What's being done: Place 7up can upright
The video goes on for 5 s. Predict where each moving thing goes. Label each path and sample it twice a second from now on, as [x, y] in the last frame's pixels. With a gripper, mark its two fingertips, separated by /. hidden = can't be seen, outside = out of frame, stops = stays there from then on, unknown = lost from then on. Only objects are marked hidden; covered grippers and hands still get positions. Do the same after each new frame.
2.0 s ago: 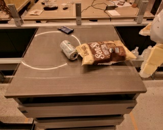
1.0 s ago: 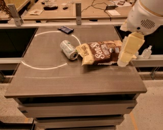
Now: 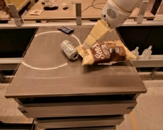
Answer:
silver 7up can: [69, 50] [69, 50] [69, 50] [69, 50] [69, 50] [69, 50] [69, 50] [69, 50] [68, 52] [66, 52] [63, 53]
robot gripper with yellow fingers: [86, 46]/[108, 31] [82, 46]/[108, 34] [74, 44]/[101, 33] [63, 41]/[92, 31] [53, 38]/[82, 28] [50, 43]/[79, 35] [51, 49]/[79, 41] [52, 54]/[78, 47] [55, 59]/[76, 50] [60, 59]/[74, 51] [58, 59]/[70, 50]

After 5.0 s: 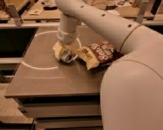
silver 7up can: [63, 53] [65, 46] [66, 36] [69, 34] [75, 30] [76, 25] [74, 20] [72, 18] [72, 23] [70, 25] [74, 22]
robot gripper with yellow fingers: [58, 59]/[70, 50] [60, 52]/[71, 43] [61, 42]/[73, 32] [63, 38]/[76, 31] [68, 31]/[81, 30] [68, 22]/[81, 30] [65, 12]/[76, 30] [63, 10]/[73, 29] [63, 15]/[71, 34] [63, 17]/[70, 36] [68, 12]/[72, 33]

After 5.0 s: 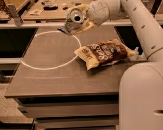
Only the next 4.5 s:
silver 7up can: [74, 22] [71, 21] [69, 21] [68, 22] [70, 25] [66, 30] [63, 36] [61, 37] [56, 40] [52, 44]
robot gripper with yellow fingers: [68, 12]/[72, 33] [67, 11]/[70, 32] [65, 11]/[67, 32] [65, 11]/[67, 31] [68, 15]/[68, 32] [64, 20]/[64, 37] [60, 26]/[61, 42] [58, 27]/[58, 43] [53, 30]/[53, 46] [49, 35]/[49, 50]

